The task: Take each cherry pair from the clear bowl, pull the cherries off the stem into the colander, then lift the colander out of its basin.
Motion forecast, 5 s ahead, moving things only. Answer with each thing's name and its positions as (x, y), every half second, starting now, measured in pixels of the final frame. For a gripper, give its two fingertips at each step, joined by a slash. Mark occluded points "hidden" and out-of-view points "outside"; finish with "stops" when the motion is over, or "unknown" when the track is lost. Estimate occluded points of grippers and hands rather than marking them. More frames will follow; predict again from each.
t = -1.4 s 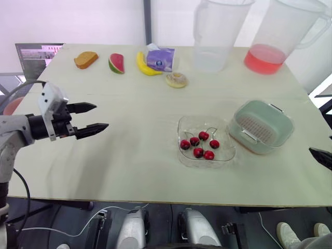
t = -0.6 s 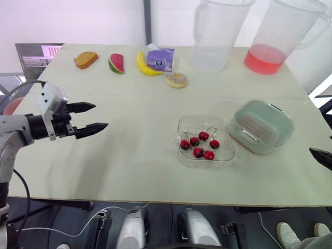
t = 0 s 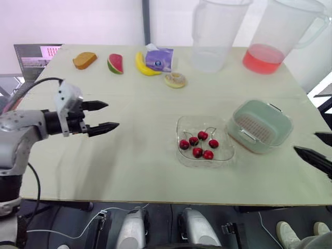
clear bowl: (206, 142) (206, 142) (206, 142) (206, 142) (206, 141) (204, 141) (202, 142) (200, 143) (195, 145) stops
red cherry: (209, 155) (209, 155) (209, 155) (209, 155) (208, 154) (206, 152) (203, 153) (200, 155) (196, 155) (194, 154) (193, 153)
red cherry: (198, 153) (198, 153) (198, 153) (198, 153) (198, 152) (196, 152) (192, 152) (189, 154) (186, 156) (184, 156) (183, 156)
red cherry: (203, 135) (203, 135) (203, 135) (203, 135) (203, 135) (201, 135) (200, 136) (196, 138) (190, 139) stops
red cherry pair with stem: (189, 142) (189, 142) (189, 142) (189, 142) (189, 141) (188, 140) (187, 141) (182, 144) (177, 147) stops
green cherry stem: (202, 145) (202, 145) (202, 145) (202, 145) (202, 145) (200, 144) (197, 144) (193, 146) (190, 147) (188, 147) (187, 146)
left gripper: (109, 105)/(119, 124) (128, 114)/(135, 136) (147, 122)/(151, 147) (159, 127)/(161, 154) (161, 126)/(163, 152) (161, 125)/(163, 151) (161, 126)/(163, 151) (160, 125)/(163, 151) stops
right gripper: (314, 133)/(293, 147) (275, 134)/(262, 150) (235, 134)/(231, 152) (212, 137)/(213, 156) (212, 140)/(213, 158) (210, 141)/(211, 156) (208, 143)/(208, 157) (204, 142)/(205, 161) (199, 141)/(200, 159) (197, 140)/(198, 159) (194, 139)/(196, 158)

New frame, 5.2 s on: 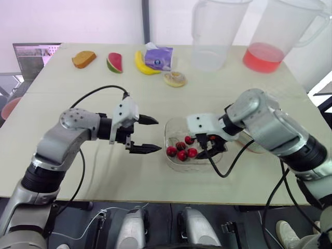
red cherry: (192, 153) (192, 153) (194, 150) (199, 122) (196, 118) (195, 119) (193, 120) (192, 120) (187, 117) (179, 111) (179, 113)
red cherry: (182, 156) (182, 156) (183, 152) (187, 122) (185, 120) (183, 122) (180, 123) (179, 123) (175, 119) (167, 114) (165, 115)
green cherry stem: (186, 146) (187, 147) (187, 143) (189, 114) (189, 112) (187, 114) (185, 114) (184, 114) (178, 111) (168, 105) (167, 107)
left gripper: (159, 123)/(162, 148) (159, 122)/(163, 148) (161, 118)/(165, 143) (169, 94)/(178, 114) (185, 96)/(193, 115) (188, 103)/(194, 116) (188, 110)/(191, 115) (188, 112)/(190, 114) (184, 108)/(185, 110) (177, 102)/(178, 105) (176, 104)/(177, 106)
right gripper: (193, 139)/(196, 158) (193, 144)/(195, 157) (193, 145)/(195, 153) (199, 119)/(201, 126) (194, 114)/(198, 122) (192, 115)/(196, 122) (191, 115)/(195, 123) (189, 116)/(193, 123) (188, 111)/(188, 124) (187, 104)/(179, 125) (184, 107)/(177, 126)

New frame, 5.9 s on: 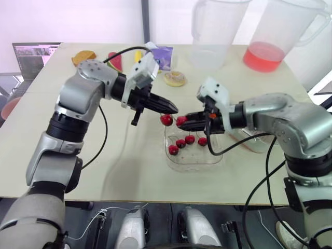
red cherry: (182, 121) (248, 124) (275, 133) (270, 137) (270, 137) (270, 137) hidden hidden (270, 137) stops
red cherry: (167, 120) (164, 118) (165, 117) (167, 117) (171, 115) (170, 118) (178, 127) (199, 126) (258, 125) (257, 126) hidden
green cherry stem: (168, 113) (167, 112) (168, 111) (171, 110) (174, 109) (176, 109) (178, 112) (177, 112) (174, 118) (173, 120) (164, 121)
left gripper: (177, 109)/(178, 112) (174, 108)/(175, 110) (175, 107)/(176, 109) (177, 106)/(178, 108) (181, 105)/(182, 107) (184, 104)/(185, 107) (184, 106)/(185, 109) (182, 106)/(184, 108) (178, 112)/(179, 114) (177, 114)/(178, 116) (168, 115)/(169, 117)
right gripper: (180, 117)/(177, 127) (245, 122)/(242, 128) (274, 126)/(269, 132) (248, 120)/(237, 129) (187, 109)/(173, 124) (168, 112)/(161, 120) (173, 123)/(170, 129) (194, 122)/(190, 126) (253, 121)/(251, 125) (264, 119)/(257, 124) (244, 101)/(232, 118)

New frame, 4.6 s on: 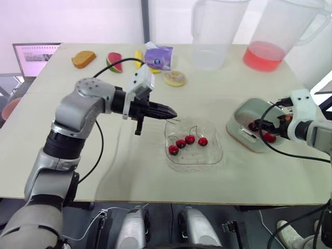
green cherry stem: (173, 120) (162, 121) (137, 121) (117, 131) (113, 133) (110, 133) stops
left gripper: (176, 114)/(177, 116) (166, 115)/(167, 117) (139, 115)/(140, 117) (117, 126)/(118, 127) (110, 128)/(116, 130) (100, 126)/(116, 131) (119, 96)/(131, 117) (139, 118)/(140, 146) (145, 119)/(146, 147) stops
right gripper: (264, 118)/(255, 123) (239, 96)/(226, 116) (208, 122)/(201, 147) (203, 122)/(196, 149) (203, 120)/(197, 146) (205, 118)/(198, 144) (212, 117)/(203, 142) (209, 122)/(203, 146) (206, 128)/(204, 150) (203, 133)/(204, 150) (203, 136)/(204, 147)

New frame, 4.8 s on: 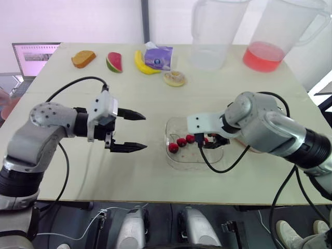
red cherry: (204, 141) (205, 141) hidden hidden hidden hidden (200, 122) (199, 124) (199, 124) (199, 124) (190, 118)
red cherry: (190, 139) (191, 139) (190, 134) (188, 129) (187, 126) (186, 124) (185, 123) (185, 124) (183, 124) (184, 124) (175, 116)
green cherry stem: hidden hidden hidden (194, 118) (193, 117) (193, 115) (192, 112) (190, 113) (189, 114) (189, 114) (179, 107)
left gripper: (146, 119)/(147, 146) (149, 118)/(150, 146) (151, 113)/(153, 141) (152, 109)/(155, 137) (161, 106)/(167, 130) (175, 104)/(184, 123) (188, 102)/(202, 116) (195, 104)/(201, 110) (197, 105)/(199, 107) (197, 105)/(199, 107) (189, 99)/(191, 101)
right gripper: (202, 135)/(203, 147) (204, 136)/(207, 147) (203, 130)/(205, 140) (201, 124)/(204, 133) (201, 121)/(203, 130) (200, 120)/(203, 128) (200, 118)/(202, 127) (197, 119)/(201, 129) (197, 120)/(201, 129) (197, 111)/(203, 133) (197, 100)/(190, 125)

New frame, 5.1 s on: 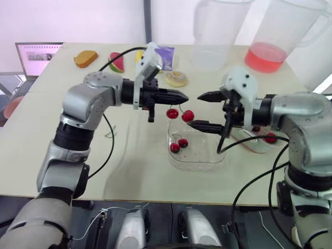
red cherry: (254, 127) (254, 127) (254, 127) hidden hidden (253, 122) hidden hidden hidden (252, 119) (252, 119)
red cherry: (188, 116) (189, 116) (189, 120) (202, 132) (235, 133) (256, 132) hidden hidden hidden hidden (262, 129)
red cherry: (172, 114) (173, 113) (173, 115) (174, 115) (172, 115) (171, 116) (173, 116) (174, 115) (177, 114) (189, 123) (242, 124)
green cherry stem: (177, 106) (177, 105) (178, 107) (179, 107) (178, 107) (177, 107) (179, 107) (181, 106) (183, 104) (187, 104) (185, 106)
right gripper: (197, 98)/(187, 123) (190, 108)/(181, 127) (189, 115)/(184, 123) (201, 127)/(197, 134) (234, 126)/(230, 133) (260, 121)/(252, 128) (209, 101)/(195, 116) (175, 108)/(163, 125) (178, 109)/(170, 120) (188, 120)/(183, 129) (241, 122)/(235, 129)

